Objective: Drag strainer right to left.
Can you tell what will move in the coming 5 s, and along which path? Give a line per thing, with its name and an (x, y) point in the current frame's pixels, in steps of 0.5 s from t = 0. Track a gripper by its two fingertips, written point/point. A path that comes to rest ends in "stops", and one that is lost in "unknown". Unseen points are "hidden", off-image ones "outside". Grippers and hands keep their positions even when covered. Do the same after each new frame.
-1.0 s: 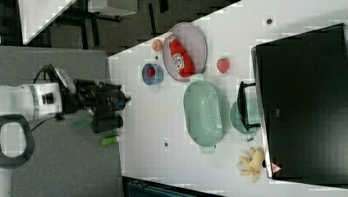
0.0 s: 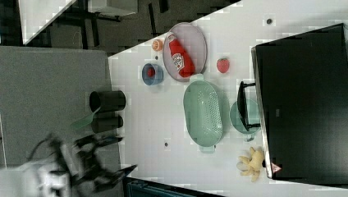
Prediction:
green oval strainer: (203, 113) (203, 113) (203, 113) (201, 113) (197, 114) (191, 113) (184, 112) (174, 114) (164, 115) (157, 115) (151, 115)
black robot gripper: (123, 138)/(137, 165) (172, 122)/(180, 146) (199, 108)/(204, 130) (202, 105)/(206, 126) (199, 108)/(203, 129) (191, 107)/(194, 127) (183, 106)/(185, 126) (174, 107)/(176, 127) (166, 110)/(167, 128) (158, 109)/(159, 127) (150, 109)/(151, 126)

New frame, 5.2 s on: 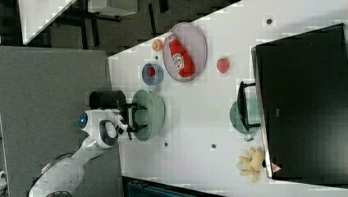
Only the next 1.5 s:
black robot gripper: (147, 109)/(148, 126) (129, 108)/(132, 123) (111, 107)/(116, 121) (101, 106)/(107, 120)

